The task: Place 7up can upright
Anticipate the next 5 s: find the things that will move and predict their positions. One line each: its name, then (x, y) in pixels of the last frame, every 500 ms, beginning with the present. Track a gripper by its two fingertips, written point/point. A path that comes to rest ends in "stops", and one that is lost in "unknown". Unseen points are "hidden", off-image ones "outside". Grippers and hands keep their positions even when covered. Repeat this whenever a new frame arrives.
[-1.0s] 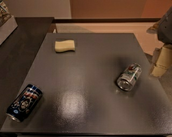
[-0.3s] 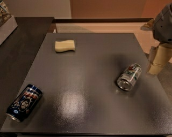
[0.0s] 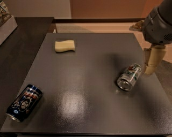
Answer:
silver 7up can: (129, 77) (129, 77) (129, 77) (129, 77) (129, 77) (129, 77) (129, 77) (129, 76) (127, 72) (125, 66) (124, 62)
robot gripper with tan fingers: (130, 29)/(145, 75) (119, 34)/(144, 77) (112, 40)/(147, 78) (110, 48)/(148, 80) (109, 55)/(150, 82) (109, 60)/(149, 84) (111, 67)/(146, 85) (116, 72)/(138, 82) (116, 68)/(135, 78) (114, 61)/(132, 73) (113, 57)/(130, 69)

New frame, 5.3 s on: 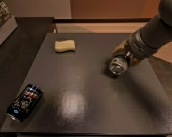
silver 7up can: (123, 60) (123, 57) (121, 51) (117, 46) (114, 44) (112, 48) (110, 49) (110, 50) (110, 53) (110, 55) (109, 56)
robot gripper with tan fingers: (112, 55)/(130, 67) (113, 52)/(127, 62) (112, 48)/(123, 55) (107, 43)/(118, 48) (104, 42)/(116, 44) (102, 47)/(118, 45) (101, 50)/(119, 45) (100, 51)/(119, 46) (101, 53)/(119, 48) (101, 54)/(119, 51) (100, 55)/(118, 52)

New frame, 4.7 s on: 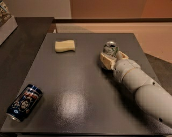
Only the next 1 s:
robot gripper with tan fingers: (101, 55)/(119, 52) (97, 56)/(121, 51) (90, 60)/(128, 51)

